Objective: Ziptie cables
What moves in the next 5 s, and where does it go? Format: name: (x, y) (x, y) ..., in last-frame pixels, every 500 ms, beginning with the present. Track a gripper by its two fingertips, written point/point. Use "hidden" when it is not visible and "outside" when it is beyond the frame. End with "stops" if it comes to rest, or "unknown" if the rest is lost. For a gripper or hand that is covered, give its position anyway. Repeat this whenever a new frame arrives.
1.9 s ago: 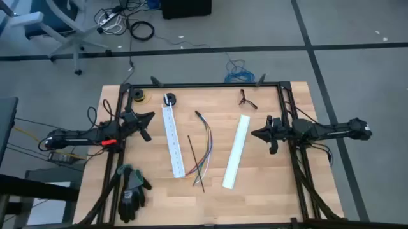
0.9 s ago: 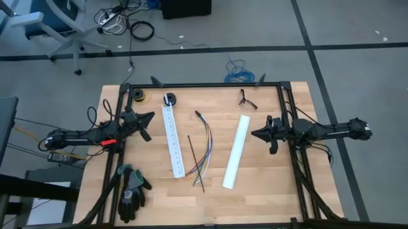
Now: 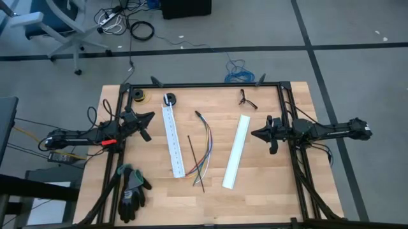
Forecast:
robot's left gripper: (154, 113)/(155, 114) (154, 113)/(155, 114) (154, 113)/(155, 114) (154, 113)/(155, 114) (161, 119)/(162, 120) (170, 117)/(171, 118) (187, 117)/(189, 121) (193, 130)/(196, 133) (196, 137)/(200, 139) (196, 144)/(201, 146) (192, 146)/(197, 147)

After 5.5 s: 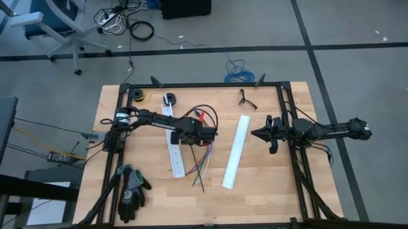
black zip tie: (196, 164) (196, 162) (196, 160) (198, 157) (201, 154) (200, 152) (197, 150) (191, 150) (193, 142) (193, 140) (195, 139)
robot's left gripper: (188, 141)/(194, 141) (191, 146)/(191, 146) (192, 137)/(192, 137) (199, 136)/(199, 136) (212, 134)/(212, 134) (211, 131)/(211, 131) (200, 128)/(200, 128) (196, 131)/(196, 131) (197, 124)/(197, 124) stops
robot's right gripper: (252, 133)/(252, 132) (252, 132)/(252, 132) (252, 132)/(252, 132) (252, 132)/(252, 132) (252, 132)/(252, 132) (252, 132)/(252, 132) (252, 132)/(252, 132) (253, 129)/(253, 129) (245, 131)/(245, 131) (221, 132)/(221, 132) (204, 128)/(205, 126)

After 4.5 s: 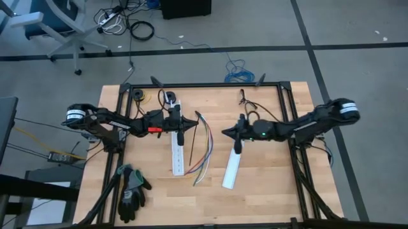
black zip tie: (193, 140) (195, 139) (200, 139) (204, 138) (205, 137) (206, 136) (207, 137) (207, 138) stops
robot's left gripper: (198, 123)/(198, 123) (199, 122)/(199, 122) (202, 121)/(202, 121) (207, 120)/(207, 120) (207, 119)/(207, 120) (206, 115)/(206, 117) (206, 115)/(206, 116) (206, 116)/(206, 117) (206, 118)/(207, 119) (209, 118)/(209, 119) (209, 119)/(209, 122)
robot's right gripper: (221, 132)/(221, 132) (204, 128)/(205, 126) (203, 126)/(204, 124) (204, 126)/(204, 125) (204, 126)/(204, 126) (204, 128)/(204, 128) (204, 129)/(204, 129) stops

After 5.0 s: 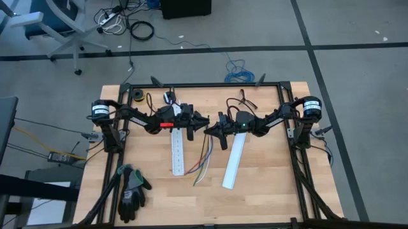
robot's right gripper: (204, 132)/(204, 132) (204, 132)/(204, 132) (204, 132)/(204, 132) (204, 132)/(204, 132) (204, 132)/(204, 132) (204, 132)/(204, 132) (204, 133)/(204, 133) (205, 136)/(205, 133) (208, 142)/(207, 137) (205, 142)/(204, 139) (201, 143)/(199, 142)

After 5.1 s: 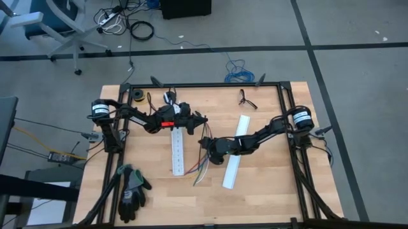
black zip tie: (201, 140) (202, 136) (202, 128) (202, 128) (202, 128) (202, 127) (202, 135) (203, 140) (202, 140) (200, 138) (197, 140)
robot's left gripper: (207, 120)/(207, 120) (206, 114)/(206, 114) (204, 105)/(204, 105) (203, 105)/(203, 105) (203, 106)/(203, 106) (202, 104)/(202, 104) (206, 115)/(206, 115) (207, 121)/(207, 121) (207, 121)/(207, 121) (205, 116)/(205, 116) (205, 116)/(205, 116)
robot's right gripper: (201, 142)/(199, 142) (201, 147)/(199, 146) (200, 151)/(199, 151) (199, 151)/(199, 151) (200, 152)/(200, 151) (200, 153)/(200, 153) (197, 151)/(197, 151) (200, 148)/(200, 148) (202, 158)/(201, 155) (201, 160)/(199, 157) (202, 157)/(200, 155)

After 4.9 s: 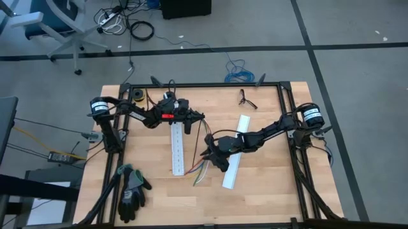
black zip tie: (197, 140) (197, 140) (197, 141) (201, 136) (204, 132) (202, 133) stops
robot's right gripper: (202, 158)/(201, 155) (199, 142)/(198, 141) (199, 136)/(198, 136) (199, 145)/(197, 144) (199, 152)/(197, 151) (200, 153)/(198, 151) (199, 147)/(198, 146) (200, 133)/(199, 132) (202, 126)/(200, 126) (200, 133)/(198, 132) (198, 145)/(196, 144)

